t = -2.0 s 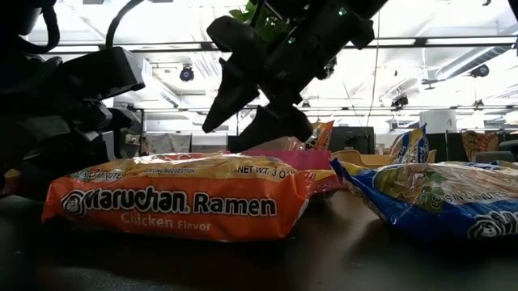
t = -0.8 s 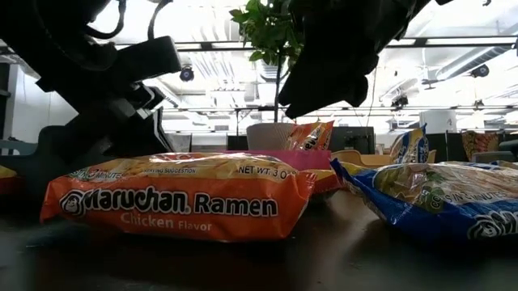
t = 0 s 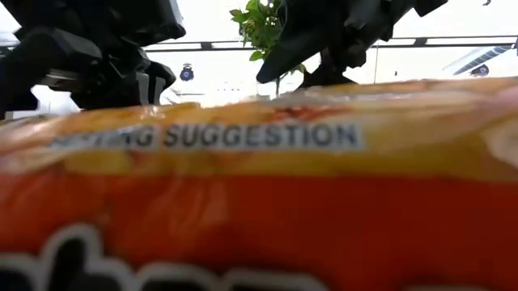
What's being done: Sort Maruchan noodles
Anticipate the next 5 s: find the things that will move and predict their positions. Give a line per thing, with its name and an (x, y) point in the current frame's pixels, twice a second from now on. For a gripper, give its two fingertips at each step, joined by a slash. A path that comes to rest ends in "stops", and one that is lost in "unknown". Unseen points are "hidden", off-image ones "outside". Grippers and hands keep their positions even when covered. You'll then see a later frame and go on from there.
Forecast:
orange chicken ramen packet: (263, 218) (263, 218) (280, 213) (307, 204) (319, 199) stops
orange chicken ramen packet: hidden hidden hidden hidden (149, 189) (147, 189) (142, 188) (138, 188) (125, 188) (118, 189) (119, 189)
left gripper: (69, 174)/(158, 162) (151, 120)/(179, 115) (208, 112)/(211, 110) (248, 134)/(250, 131) (209, 104)/(213, 101) (146, 144)/(158, 139) (123, 175)/(139, 169) (113, 180)/(131, 173) (99, 177)/(117, 171) (82, 173)/(99, 164) (64, 177)/(81, 168)
right gripper: (258, 80)/(287, 98) (260, 63)/(282, 91) (284, 61)/(311, 90) (322, 70)/(365, 92) (322, 62)/(340, 91) (262, 92)/(274, 117) (217, 100)/(241, 132) (201, 118)/(230, 148) (190, 146)/(227, 167) (180, 152)/(221, 171) (166, 131)/(197, 160)

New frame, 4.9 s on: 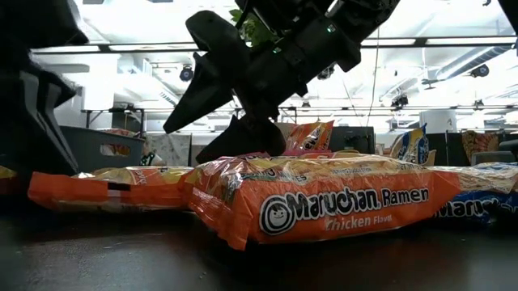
orange chicken ramen packet: (118, 189) (122, 189) (126, 189) (127, 189) (129, 185) (128, 183) (129, 166) (131, 162) (138, 153) (176, 139) (221, 124)
left gripper: (61, 180)/(79, 171) (79, 164)/(92, 155) (97, 147)/(106, 139) (98, 174)/(112, 165) (91, 186)/(107, 175) (88, 188)/(104, 177) (80, 200)/(90, 193) (82, 204)/(91, 196) (68, 201)/(90, 172) outside outside
right gripper: (166, 131)/(197, 160) (166, 131)/(197, 160) (166, 131)/(197, 160) (171, 137)/(201, 164) (183, 119)/(213, 147) (184, 139)/(217, 160) (151, 125)/(187, 156) (140, 128)/(175, 152) (149, 119)/(171, 131) (185, 108)/(200, 115) (226, 97)/(237, 102)

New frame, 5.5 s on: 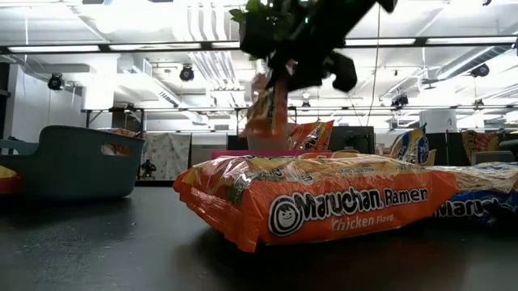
orange chicken ramen packet: (266, 109) (270, 124) (273, 139) (271, 152) stops
left gripper: outside outside outside outside outside outside (178, 26)/(182, 12) (222, 59)/(214, 65) (255, 113)/(232, 131) (250, 152)/(220, 167) (254, 170)/(221, 182)
right gripper: (268, 86)/(274, 89) (270, 105)/(279, 108) (270, 122)/(284, 124) (267, 121)/(288, 125) (265, 95)/(284, 101) (283, 95)/(293, 102) (305, 135)/(311, 139) (322, 168)/(330, 172) (324, 180)/(334, 184) (320, 182)/(330, 186) (320, 182)/(330, 186)

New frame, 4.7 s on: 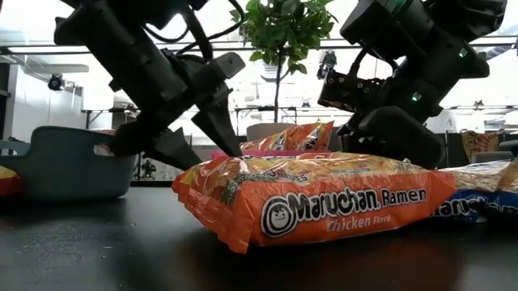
dark red ramen packet: hidden hidden hidden (278, 144) (222, 85) (151, 54) (79, 86) (63, 114) (69, 143) (74, 152) (74, 152)
left gripper: (244, 163)/(212, 176) (261, 174)/(227, 186) (267, 153)/(245, 161) (274, 132)/(263, 136) (221, 60)/(214, 64) (155, 25)/(150, 29) (93, 63)/(89, 64) (76, 94)/(72, 94) (79, 133)/(71, 136) (52, 126)/(65, 114) (108, 63)/(112, 59)
right gripper: (320, 182)/(330, 186) (320, 182)/(330, 186) (322, 159)/(330, 162) (325, 136)/(329, 139) (319, 88)/(322, 92) (312, 58)/(316, 63) (308, 66)/(312, 72) (305, 71)/(310, 77) stops

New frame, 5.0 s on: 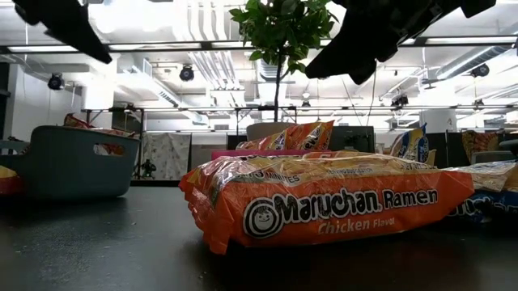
orange chicken ramen packet: (319, 200) (319, 200) (319, 200) (319, 200) (319, 200) (319, 200) (316, 200) (281, 202) (273, 203) stops
dark red ramen packet: (74, 152) (79, 155) (84, 158) stops
blue ramen packet: (469, 193) (469, 193) (469, 193) (469, 193) (469, 193) (469, 193) (486, 190) (495, 184) stops
left gripper: (108, 63)/(112, 59) (107, 94)/(111, 90) (106, 125)/(111, 121) (121, 73)/(126, 70) (164, 38)/(169, 32) (179, 29)/(184, 23) (182, 30)/(187, 24) (189, 39)/(194, 33) (204, 58)/(208, 51) (238, 88)/(243, 82) (276, 123)/(280, 116)
right gripper: (305, 72)/(310, 78) (304, 69)/(309, 75) (302, 66)/(307, 72) (302, 65)/(307, 71) (374, 69)/(384, 72) (432, 110)/(441, 111) (438, 165)/(448, 167) (356, 127)/(363, 131) (362, 139)/(368, 142) (380, 151)/(391, 156) (377, 155)/(400, 169)

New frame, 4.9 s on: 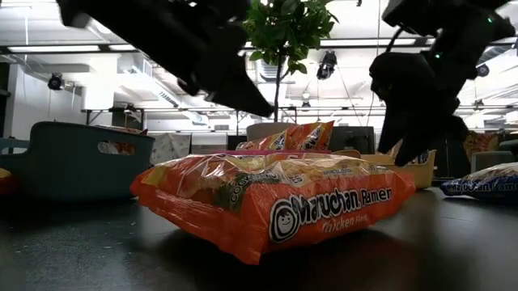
blue ramen packet: (496, 183) (496, 183) (486, 183) stops
blue ramen packet: hidden hidden (342, 175) (334, 168) (333, 166) (336, 119) (338, 73) (390, 110) (396, 140) (395, 157) (394, 161)
left gripper: (269, 116)/(274, 109) (303, 149)/(308, 143) (299, 176)/(306, 171) (299, 176)/(306, 171) (299, 176)/(306, 171) (269, 93)/(275, 88) (239, 11)/(244, 4) (216, 23)/(220, 17) (213, 27)/(217, 22) stops
right gripper: (377, 154)/(398, 166) (376, 160)/(406, 184) (344, 149)/(374, 179) (325, 139)/(360, 170) (333, 156)/(350, 168) (336, 105)/(350, 114) (340, 53)/(350, 59) (380, 99)/(390, 101) (380, 131)/(391, 133) (375, 149)/(390, 151) (364, 151)/(391, 151)

